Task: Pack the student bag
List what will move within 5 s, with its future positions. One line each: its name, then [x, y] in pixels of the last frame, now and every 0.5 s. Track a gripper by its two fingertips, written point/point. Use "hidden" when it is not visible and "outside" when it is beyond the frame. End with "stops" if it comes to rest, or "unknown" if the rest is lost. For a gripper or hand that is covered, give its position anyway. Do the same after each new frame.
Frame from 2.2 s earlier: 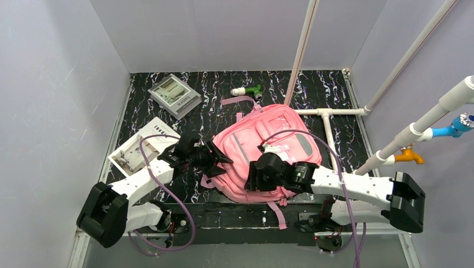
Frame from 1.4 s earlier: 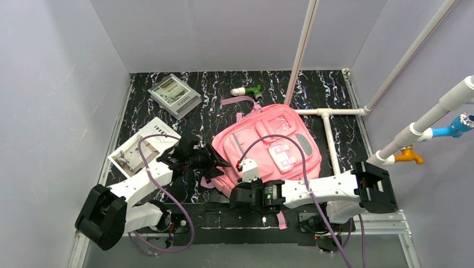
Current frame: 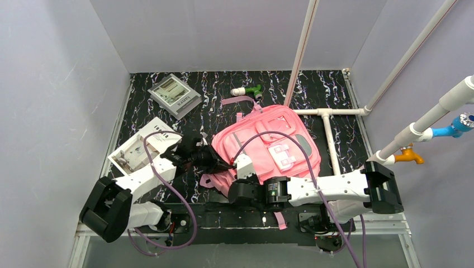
pink backpack: [264, 153] [257, 152] [254, 150] stops
robot's left gripper: [230, 167]/[231, 167] [218, 157]/[219, 157] [218, 154]/[219, 153] [219, 152]/[220, 151] [219, 152]/[220, 151] [219, 152]/[220, 151] [219, 152]/[220, 151] [219, 152]/[220, 151] [219, 152]/[220, 151] [219, 152]/[220, 151] [223, 154]/[224, 153]
robot's right gripper: [243, 187]/[243, 187] [265, 183]/[265, 183] [272, 178]/[280, 176] [267, 198]/[271, 196] [264, 196]/[268, 194] [267, 195]/[270, 194] [268, 195]/[272, 194] [268, 194]/[275, 191] [268, 190]/[272, 188] [263, 191]/[264, 190] [229, 191]/[229, 190]

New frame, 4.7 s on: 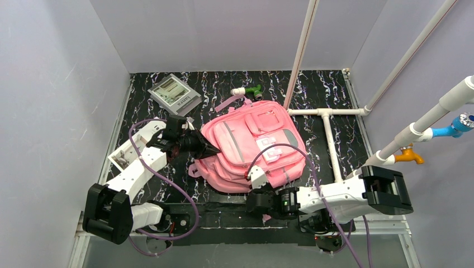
robot's left gripper: [219, 152]/[220, 151] [224, 155]/[225, 154] [206, 154]/[218, 148] [200, 180]/[213, 177] [210, 183]/[218, 183] [213, 181]/[219, 181] [216, 182]/[217, 182] [214, 182]/[215, 182] [212, 180]/[213, 180] [215, 179]/[216, 179] [216, 175]/[220, 175]
robot's right gripper: [258, 193]/[259, 191] [225, 188]/[226, 187] [222, 184]/[222, 184] [214, 176]/[221, 173] [241, 172]/[249, 167] [241, 172]/[248, 167] [241, 174]/[248, 167] [227, 183]/[231, 169] [223, 177]/[225, 170] [226, 171]/[226, 171] [227, 172]/[227, 172]

